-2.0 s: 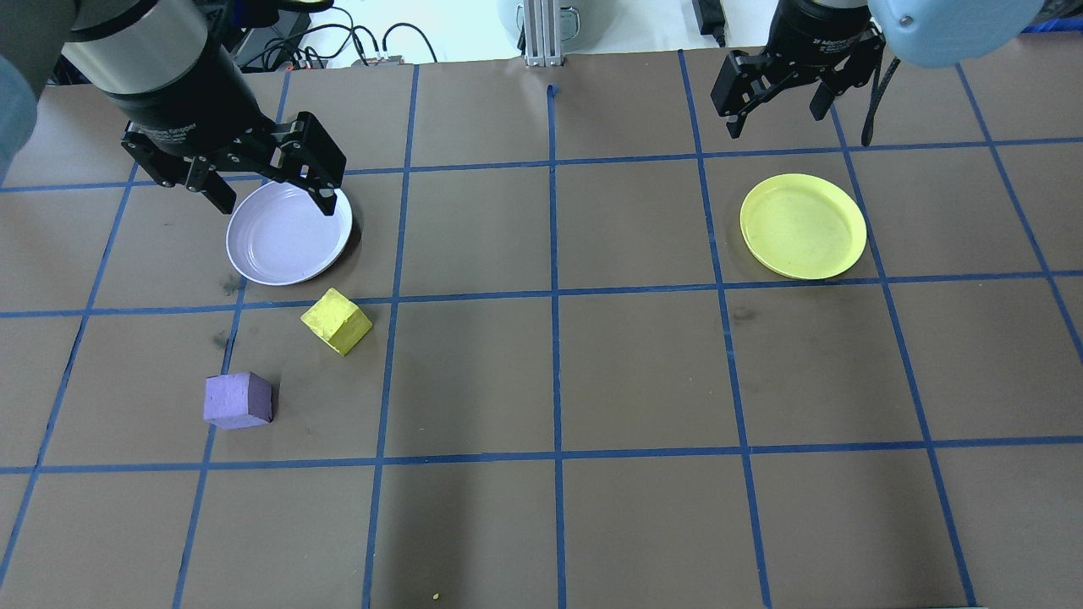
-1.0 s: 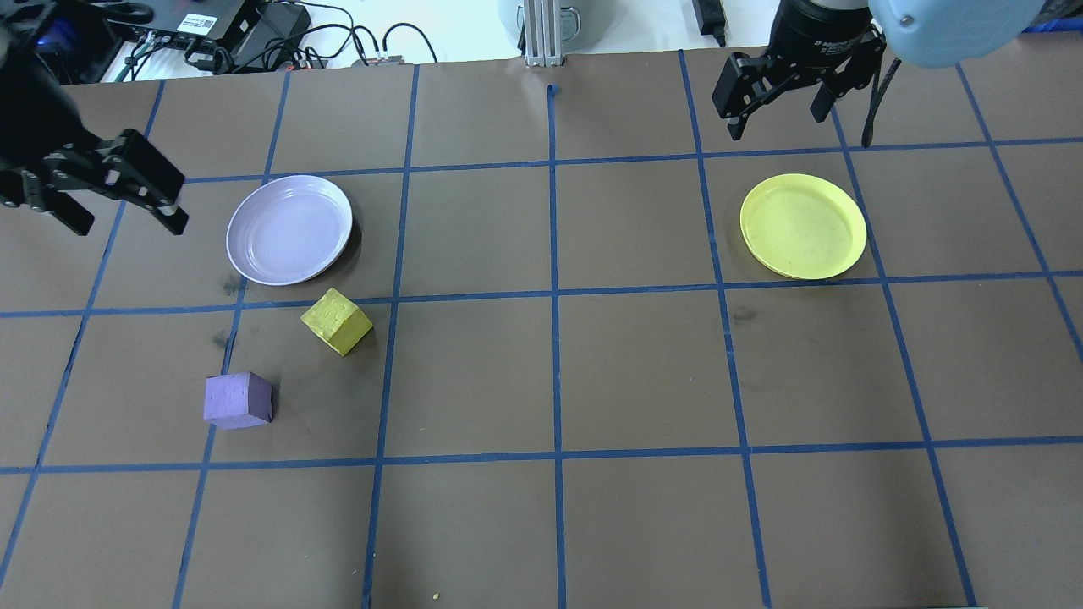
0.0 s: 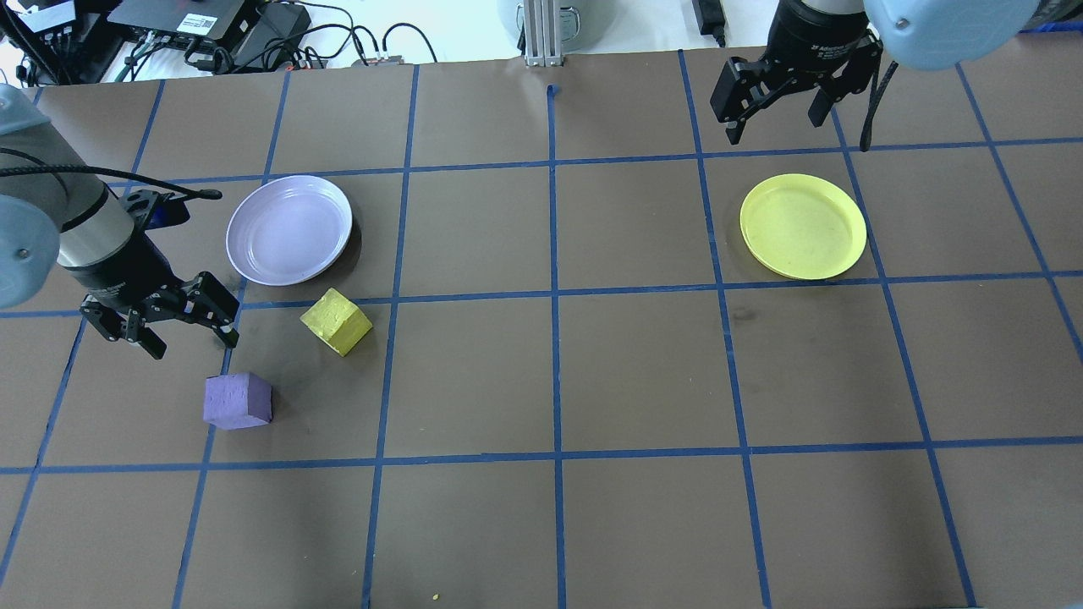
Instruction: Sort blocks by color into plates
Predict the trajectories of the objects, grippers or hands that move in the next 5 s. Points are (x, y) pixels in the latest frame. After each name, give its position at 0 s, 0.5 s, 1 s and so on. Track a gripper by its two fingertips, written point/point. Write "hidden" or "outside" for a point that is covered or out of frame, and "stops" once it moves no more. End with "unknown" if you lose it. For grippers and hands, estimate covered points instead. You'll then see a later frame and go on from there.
purple block: (239, 399) (239, 399) (239, 399) (238, 399) (222, 407) (178, 305) (228, 213) (252, 205) (282, 207) (303, 207) (306, 206)
robot's left gripper: (161, 350)/(230, 341) (194, 371)/(256, 362) (208, 386)/(265, 378) (238, 401)/(245, 400) (224, 408)/(225, 408) (179, 303)/(180, 303) (230, 214)/(236, 214) (240, 201)/(279, 201) (231, 192)/(287, 192) (239, 186)/(297, 185) (283, 216)/(347, 204)

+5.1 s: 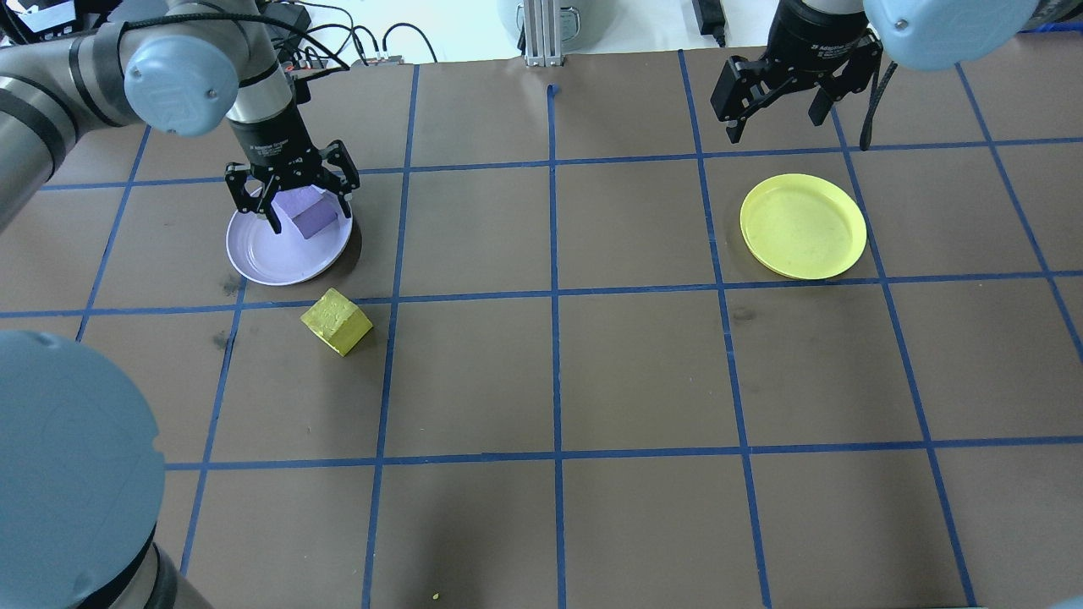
yellow block: (337, 321) (337, 321) (337, 321) (337, 321) (342, 325) (354, 325) (417, 317) (521, 327) (573, 333) (593, 341) (603, 352)
robot's left gripper: (282, 230)/(346, 217) (280, 280)/(342, 281) (291, 288)/(343, 306) (318, 321)/(347, 339) (334, 340)/(334, 340) (346, 341)/(346, 341) (411, 324)/(411, 324) (523, 337)/(523, 337) (579, 340)/(579, 340) (594, 351)/(594, 351) (576, 362)/(631, 364)
robot's right gripper: (734, 136)/(812, 120) (735, 135)/(813, 120) (735, 135)/(813, 120) (735, 135)/(813, 120) (735, 136)/(813, 120) (735, 136)/(813, 121) (735, 136)/(813, 120) (736, 136)/(813, 120) (738, 135)/(815, 120) (752, 141)/(830, 126) (760, 149)/(838, 133)

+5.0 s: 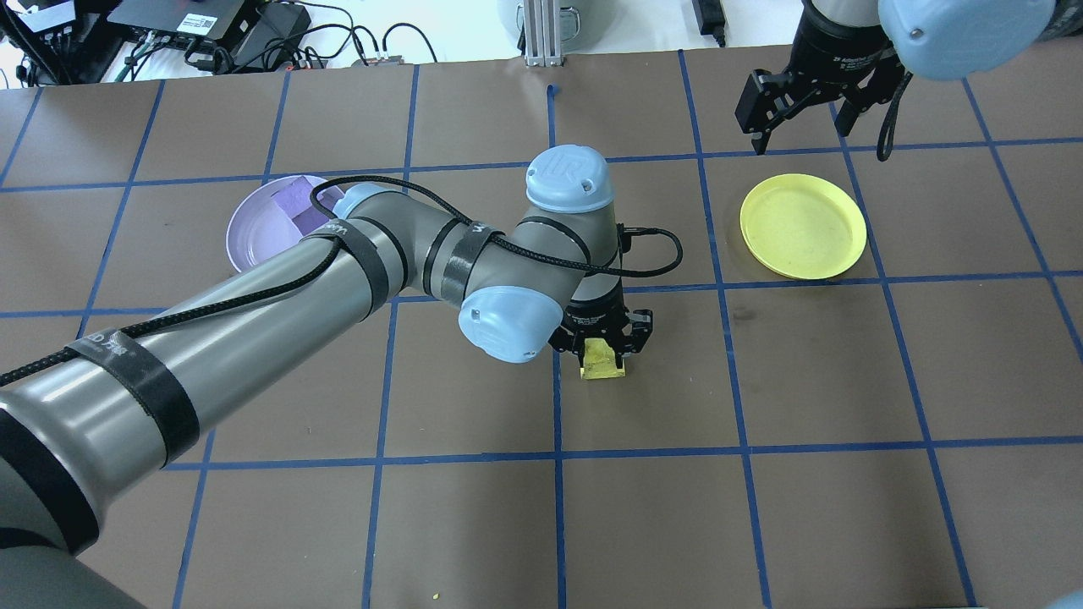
yellow block: (602, 352) (607, 354) (607, 354) (607, 354) (607, 354) (607, 354) (607, 354) (607, 354) (607, 353) (604, 319) (650, 250)
robot's left gripper: (576, 362)/(630, 364) (579, 347)/(636, 349) (536, 314)/(594, 313) (394, 250)/(456, 246) (289, 185)/(377, 183) (267, 121)/(362, 114) (248, 120)/(348, 113) (236, 157)/(338, 150) (235, 160)/(337, 156) stops
robot's right gripper: (759, 148)/(838, 132) (760, 157)/(838, 141) (756, 164)/(833, 147) (744, 187)/(820, 170) (672, 222)/(749, 228) (600, 269)/(667, 288) (580, 306)/(644, 324) (579, 341)/(640, 356) (605, 351)/(605, 351) (601, 325)/(601, 325) (641, 238)/(641, 238)

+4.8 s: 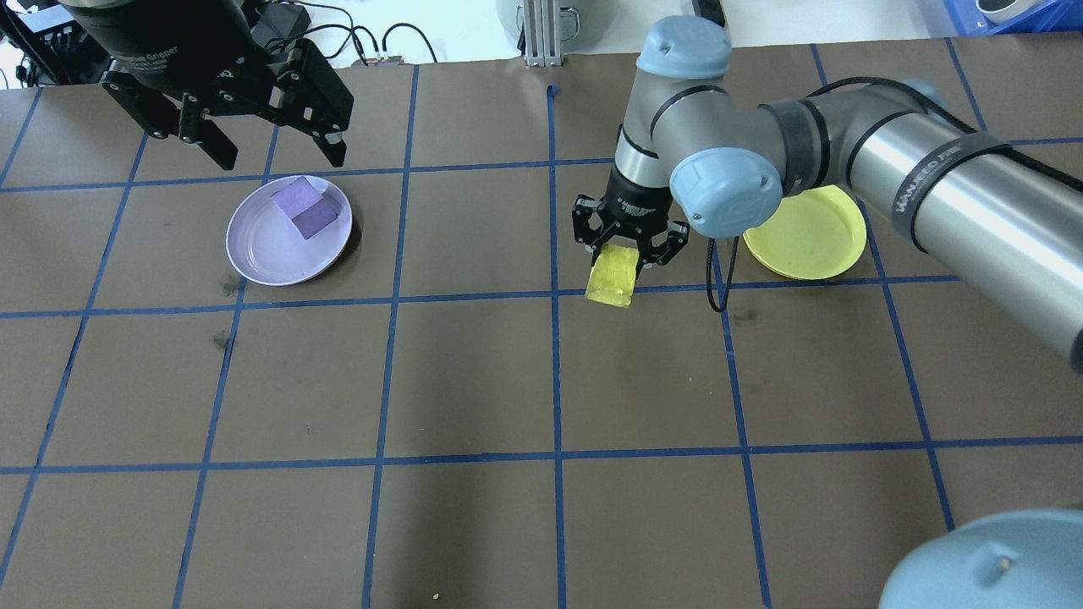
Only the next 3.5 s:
yellow block: (613, 274) (733, 198) (814, 176) (819, 193) (822, 201) stops
robot's right gripper: (615, 267)/(615, 267) (735, 194)/(735, 194) (810, 173)/(815, 172) (789, 187)/(852, 183) (793, 180)/(857, 175) (812, 150)/(885, 145) (799, 127)/(885, 122) (777, 141)/(875, 136)

